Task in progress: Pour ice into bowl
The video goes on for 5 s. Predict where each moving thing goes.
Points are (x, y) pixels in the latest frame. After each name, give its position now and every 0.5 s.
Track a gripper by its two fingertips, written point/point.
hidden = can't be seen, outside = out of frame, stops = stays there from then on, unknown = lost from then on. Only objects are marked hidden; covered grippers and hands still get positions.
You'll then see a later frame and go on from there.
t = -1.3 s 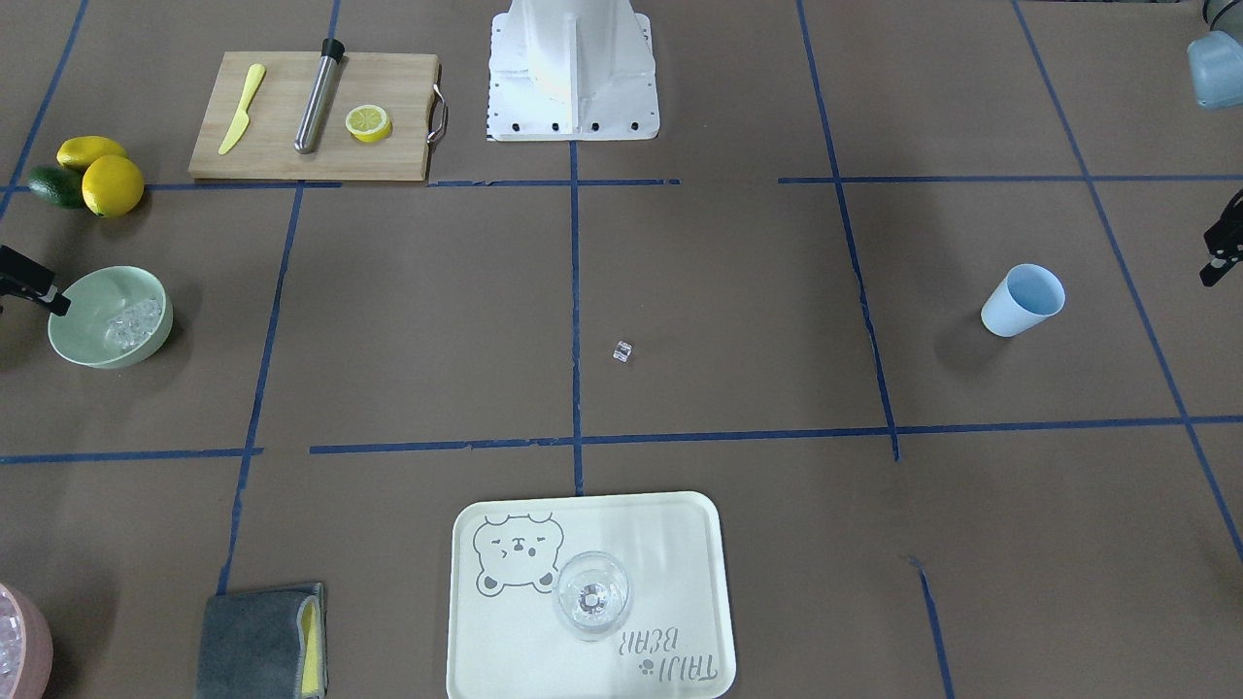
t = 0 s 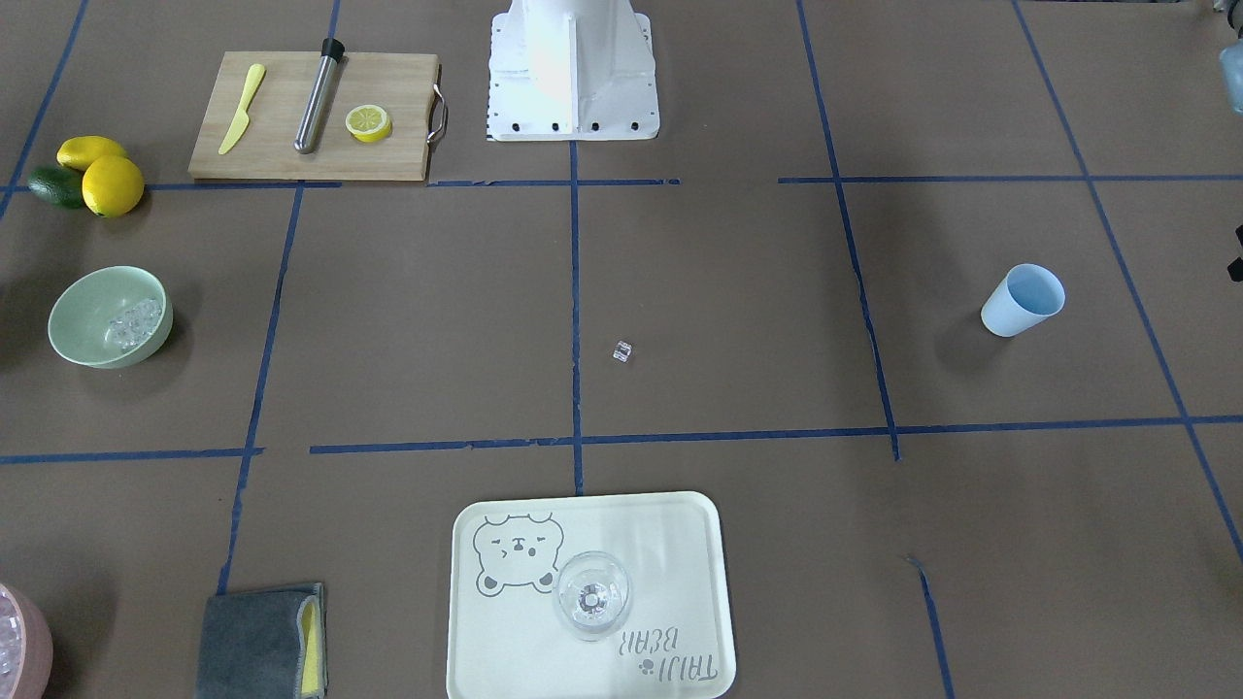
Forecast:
robot's left gripper: outside/(1237, 275) outside outside stops

